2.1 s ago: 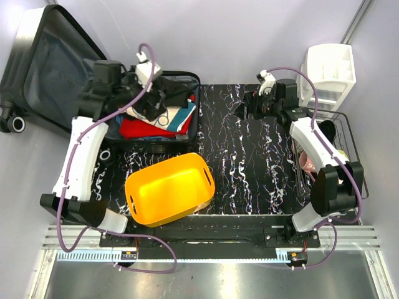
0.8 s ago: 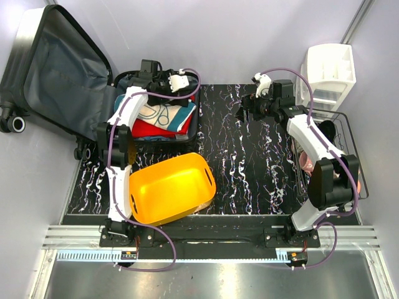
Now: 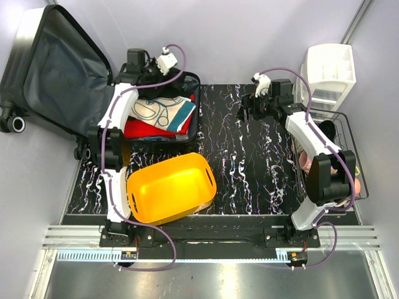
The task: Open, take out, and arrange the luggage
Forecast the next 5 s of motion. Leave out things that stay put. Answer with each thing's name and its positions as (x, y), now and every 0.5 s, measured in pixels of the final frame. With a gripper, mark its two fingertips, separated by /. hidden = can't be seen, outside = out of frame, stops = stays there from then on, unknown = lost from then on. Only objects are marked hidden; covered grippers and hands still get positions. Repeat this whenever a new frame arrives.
black drawstring garment: (159, 84) (149, 84) (140, 87) (138, 140) (139, 159) (148, 144) (147, 164) (147, 163) (142, 167) (148, 178) (160, 180)
robot's left gripper: (163, 75)/(164, 77) (151, 71)/(153, 73) (135, 68)/(138, 70) (128, 121)/(130, 123) (138, 146)/(139, 148) (136, 123)/(138, 126) (136, 146)/(138, 149) (133, 143)/(135, 146) (136, 148)/(138, 150) (145, 158)/(147, 159) (165, 159)/(167, 160)
robot's right gripper: (236, 116)/(250, 112) (235, 115)/(248, 111) (234, 114)/(246, 110) (232, 118)/(244, 114) (234, 125)/(245, 121) (234, 125)/(246, 122) (235, 127)/(246, 123) (235, 128)/(246, 124) (235, 128)/(246, 125) (235, 130)/(247, 127) (237, 133)/(248, 130)

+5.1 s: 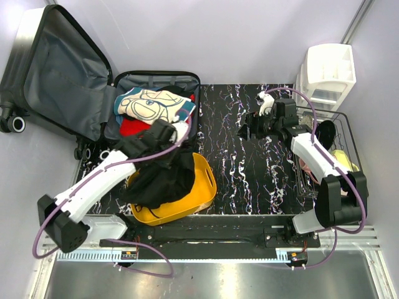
yellow plastic basket: (172, 189) (172, 189) (172, 189) (171, 187) (168, 180) stops
black drawstring garment: (162, 179) (172, 188) (173, 188) (173, 185) (173, 178) stops
cream and teal printed towel: (156, 108) (156, 108) (156, 108) (156, 108) (156, 108) (156, 108) (156, 108) (156, 108) (154, 107) (153, 98) (158, 114)
plain black garment: (163, 103) (163, 103) (163, 103) (163, 103) (163, 103) (163, 103) (163, 103) (163, 103) (163, 103) (165, 108) (169, 115)
robot's left gripper: (169, 159)/(171, 160) (184, 167)/(195, 179) (163, 155)/(170, 168) (168, 179)/(169, 189) (181, 156)/(180, 168) (166, 103)/(179, 120) (171, 111)/(185, 121) (171, 113)/(181, 121) (172, 112)/(174, 113) (164, 96)/(166, 98) (171, 125)/(173, 128)
robot's right gripper: (237, 134)/(248, 131) (237, 135)/(249, 132) (218, 149)/(227, 143) (201, 159)/(210, 153) (208, 162)/(216, 157) (217, 149)/(228, 145) (214, 149)/(224, 145) (213, 150)/(224, 146) (213, 147)/(223, 144) stops

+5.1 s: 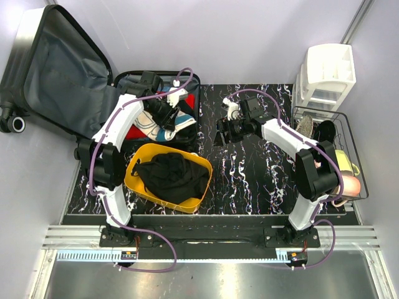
cream and teal printed towel: (160, 117) (158, 119) (157, 120) (157, 118) (158, 110) (169, 115) (182, 135) (174, 177) (165, 171) (168, 173) (167, 178)
robot's left gripper: (171, 126)/(174, 130) (172, 129)/(176, 134) (171, 138)/(179, 152) (170, 139)/(174, 146) (163, 122)/(163, 122) (162, 94)/(162, 94) (164, 119)/(164, 119) (150, 149)/(150, 149) (128, 150)/(128, 150) (159, 169)/(160, 169) (148, 168)/(161, 181)

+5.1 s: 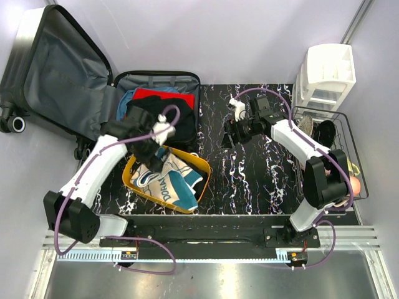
plain black garment: (162, 119) (162, 119) (162, 119) (161, 120) (160, 121) (157, 121) (157, 120) (163, 119) (175, 121) (173, 119) (173, 118)
robot's left gripper: (147, 159)/(161, 171) (135, 102)/(152, 110) (148, 107)/(162, 118) (154, 122)/(156, 123) (133, 136)/(133, 136) (108, 110)/(125, 115) (122, 119)/(126, 119) (162, 110)/(162, 110) (192, 138)/(192, 138) (154, 91)/(170, 97) (152, 121)/(167, 117)
robot's right gripper: (221, 148)/(231, 143) (222, 142)/(232, 137) (222, 141)/(233, 137) (223, 139)/(234, 134) stops

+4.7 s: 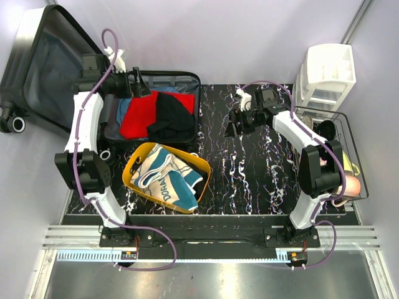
yellow plastic basket: (166, 178) (166, 178) (166, 178) (166, 178) (166, 178) (166, 178) (166, 178) (166, 178) (167, 178) (180, 178) (193, 179)
black drawstring garment: (171, 177) (171, 177) (171, 177) (171, 177) (171, 177) (171, 177) (171, 177) (171, 177) (171, 177) (182, 177) (192, 178)
cream and teal printed towel: (166, 178) (166, 178) (166, 178) (166, 178) (166, 178) (166, 178) (166, 178) (166, 178) (167, 178) (180, 178) (194, 178)
plain black garment: (172, 118) (174, 118) (175, 116) (164, 119) (157, 145) (166, 175) (168, 176) (168, 176) (170, 179) (187, 178) (205, 177)
robot's left gripper: (135, 93)/(151, 93) (165, 125)/(180, 123) (177, 122)/(178, 122) (157, 114)/(158, 117) (150, 137)/(150, 141) (165, 175)/(165, 178) (170, 171)/(168, 184) (139, 132)/(149, 155) (120, 129)/(137, 140) (125, 117)/(141, 122) (151, 108)/(165, 113)
robot's right gripper: (224, 137)/(235, 134) (224, 136)/(235, 133) (225, 137)/(235, 134) (224, 136)/(234, 133) (224, 137)/(234, 134) (219, 137)/(228, 134) (196, 156)/(202, 150) (182, 159)/(187, 148) (165, 184)/(168, 168) (214, 182)/(211, 165) (219, 178)/(219, 161)

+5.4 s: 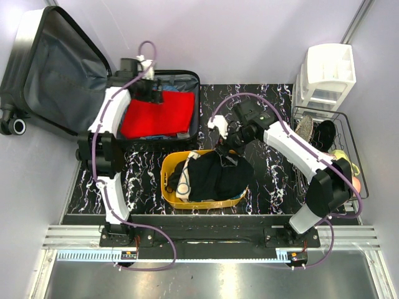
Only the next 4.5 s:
red folded cloth: (157, 114) (157, 114) (157, 114) (157, 113) (157, 111) (157, 111) (156, 111) (156, 109) (155, 105) (154, 102)
robot's left gripper: (147, 99)/(162, 101) (119, 116)/(127, 117) (138, 126)/(149, 131) (165, 122)/(168, 134) (166, 122)/(167, 124) (165, 117)/(165, 119) (164, 117)/(165, 119) (162, 115)/(163, 117) (125, 105)/(134, 116) (122, 100)/(133, 110)
robot's right gripper: (223, 165)/(228, 149) (210, 138)/(218, 125) (189, 114)/(199, 104) (190, 117)/(199, 108) (194, 125)/(203, 113) (189, 120)/(194, 103) (173, 129)/(174, 111) (170, 116)/(170, 114) (169, 111)/(170, 111) (171, 102)/(171, 101)

